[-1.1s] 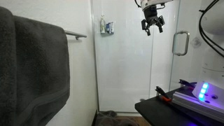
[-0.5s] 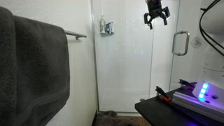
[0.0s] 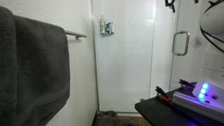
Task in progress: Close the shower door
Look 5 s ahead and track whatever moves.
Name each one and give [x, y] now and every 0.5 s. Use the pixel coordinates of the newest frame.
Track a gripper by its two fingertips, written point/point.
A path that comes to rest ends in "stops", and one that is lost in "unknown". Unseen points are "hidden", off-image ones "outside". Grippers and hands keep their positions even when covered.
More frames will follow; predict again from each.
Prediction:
gripper: [195, 4]/[175, 12] outside/[193, 6] outside/[205, 7] outside outside outside/[223, 7] [216, 14]/[214, 10] [210, 17]/[209, 13] [209, 17]/[210, 13] [203, 20]/[202, 16] [200, 23]/[197, 19]

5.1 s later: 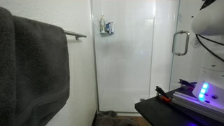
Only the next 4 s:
glass shower door: [192, 49] [192, 49] [191, 49] [190, 49] [188, 49] [186, 49] [185, 49] [183, 49] [181, 49]
gripper: [200, 24]/[197, 20] [195, 28]/[191, 26] [193, 30]/[189, 28] [190, 31]/[187, 29] [183, 32]/[181, 30] [183, 30]/[181, 28] [180, 24]/[179, 23] [178, 25]/[176, 24] [177, 28]/[174, 27]

